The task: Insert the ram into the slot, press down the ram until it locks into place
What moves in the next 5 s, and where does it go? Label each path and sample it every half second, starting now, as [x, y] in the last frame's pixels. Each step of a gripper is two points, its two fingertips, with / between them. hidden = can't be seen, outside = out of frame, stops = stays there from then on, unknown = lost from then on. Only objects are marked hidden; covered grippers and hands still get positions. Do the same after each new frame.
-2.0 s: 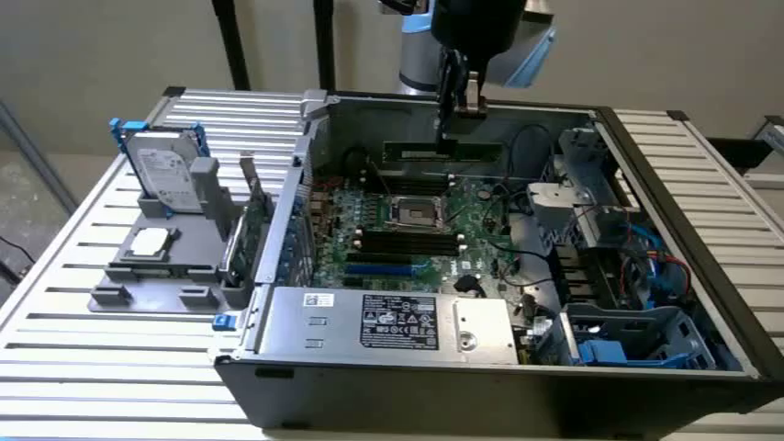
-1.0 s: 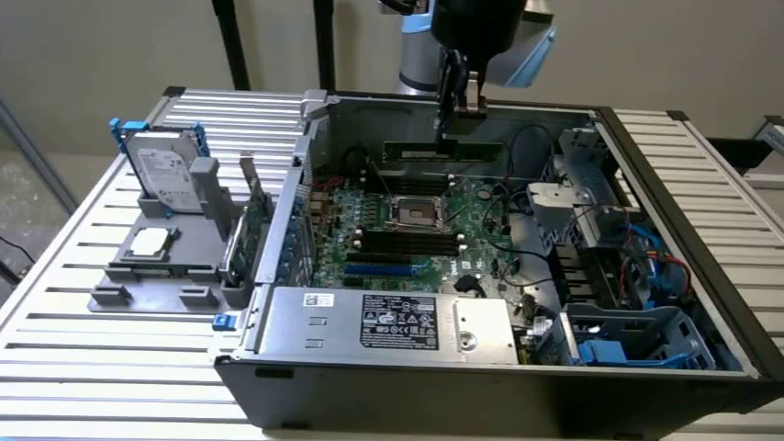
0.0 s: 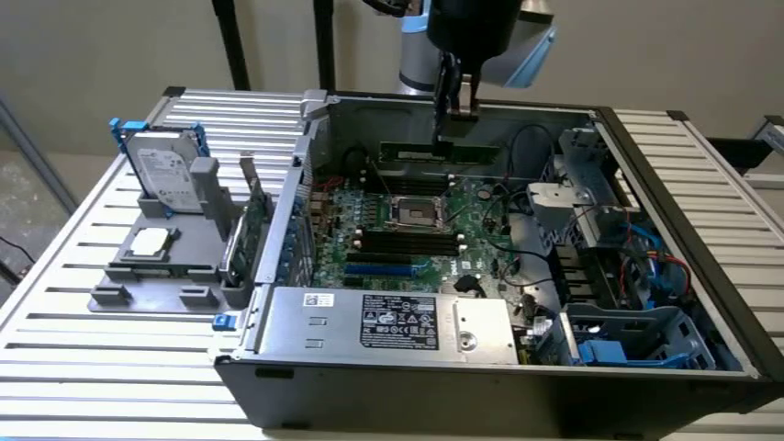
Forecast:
green RAM stick: [439, 153] [432, 157] [424, 163] [418, 169] [413, 175] [413, 180] [413, 188] [415, 194] [415, 201] [414, 207] [414, 213]
gripper: [442, 143]/[442, 144] [436, 147]/[436, 148] [428, 153]/[428, 154] [422, 159]/[422, 160] [417, 165]/[417, 166] [416, 171]/[416, 173] [416, 179]/[416, 180] [418, 186]/[418, 187] [418, 192]/[418, 194] [417, 199]/[418, 200] [417, 205]/[417, 207]

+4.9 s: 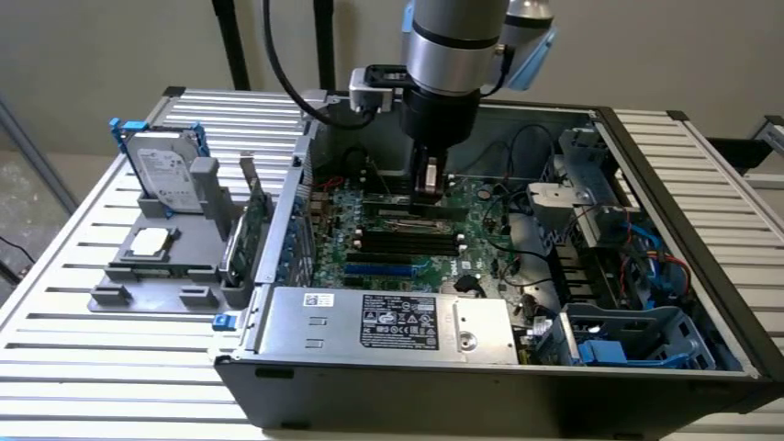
green RAM stick: [414, 212] [414, 217] [413, 223] [413, 228] [412, 232] [412, 234] stops
gripper: [417, 204]/[417, 205] [417, 210]/[417, 212] [416, 216]/[416, 217] [415, 221]/[415, 222] [414, 226]/[414, 227] [413, 226]/[413, 228] [413, 228]/[413, 230] stops

